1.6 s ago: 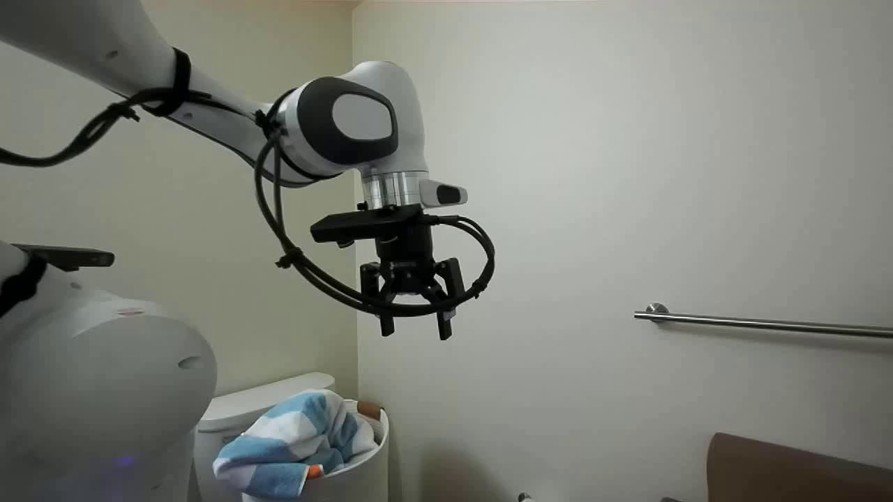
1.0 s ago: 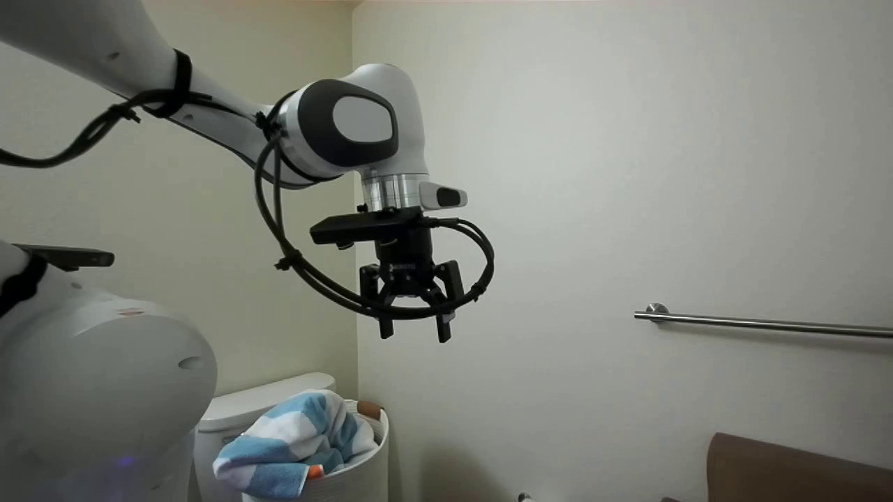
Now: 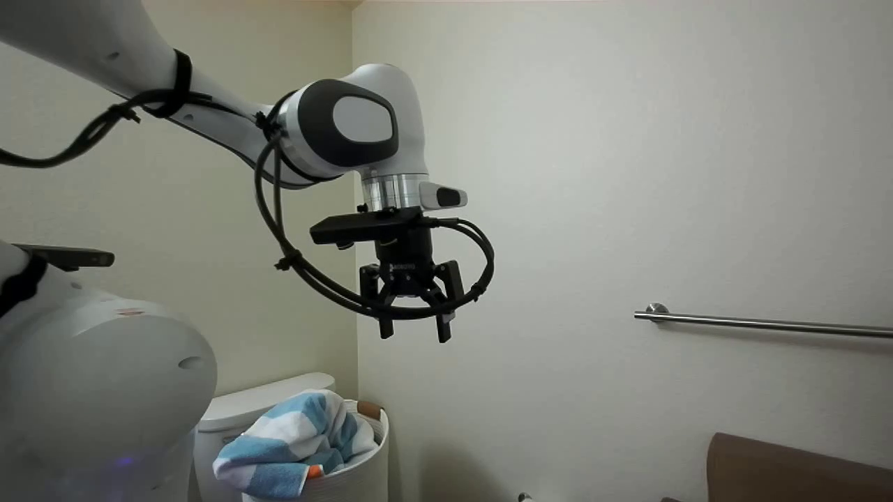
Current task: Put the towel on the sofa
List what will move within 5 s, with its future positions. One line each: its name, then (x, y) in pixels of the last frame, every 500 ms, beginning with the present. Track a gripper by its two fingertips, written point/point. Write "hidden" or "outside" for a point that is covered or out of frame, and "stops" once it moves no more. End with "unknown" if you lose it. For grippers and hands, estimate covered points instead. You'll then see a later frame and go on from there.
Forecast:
gripper: (443, 341)/(391, 338) (443, 341)/(391, 338) (428, 323)/(378, 326) (379, 305)/(341, 317) (346, 319)/(310, 324) (314, 355)/(278, 358) (305, 367)/(269, 372) (309, 385)/(275, 398) (319, 419)/(286, 433) (310, 442)/(283, 451) (295, 441)/(284, 442)

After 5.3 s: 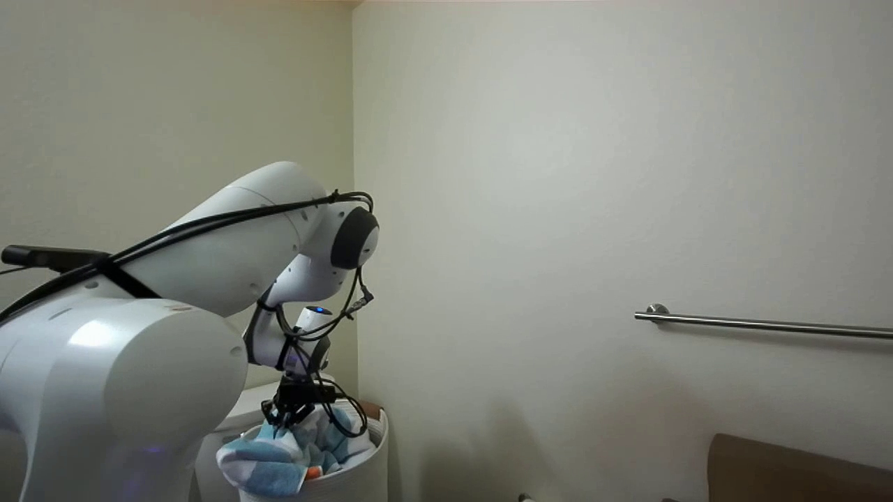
blue and white striped towel: (294, 449) (298, 440) (318, 429) (331, 425) (345, 426) (420, 418) (565, 416) (572, 420) (539, 434) (579, 444) (726, 439)
gripper: (282, 436)/(276, 436) (300, 405)/(294, 405) (340, 370)/(334, 370) (355, 360)/(350, 361) (375, 372)/(369, 373) (444, 336)/(438, 337) (536, 310)/(529, 311) (574, 311)/(566, 313) (560, 335)/(552, 337) (606, 360)/(599, 361) (746, 346)/(737, 348)

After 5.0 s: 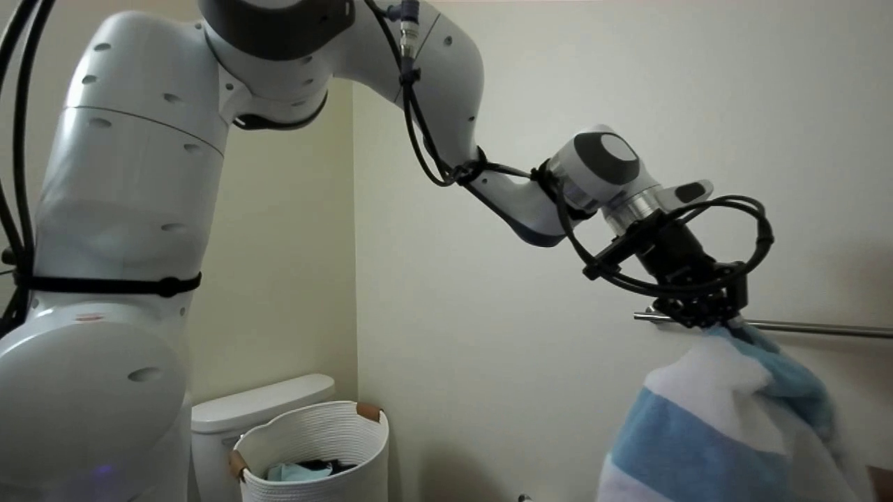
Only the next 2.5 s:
blue and white striped towel: (726, 439) (829, 442) (844, 455) hidden hidden hidden
gripper: (746, 346)/(737, 348) (882, 348)/(870, 351) (892, 376)/(882, 377) (806, 350)/(779, 351) (752, 307)/(710, 313) (714, 322)/(659, 330)

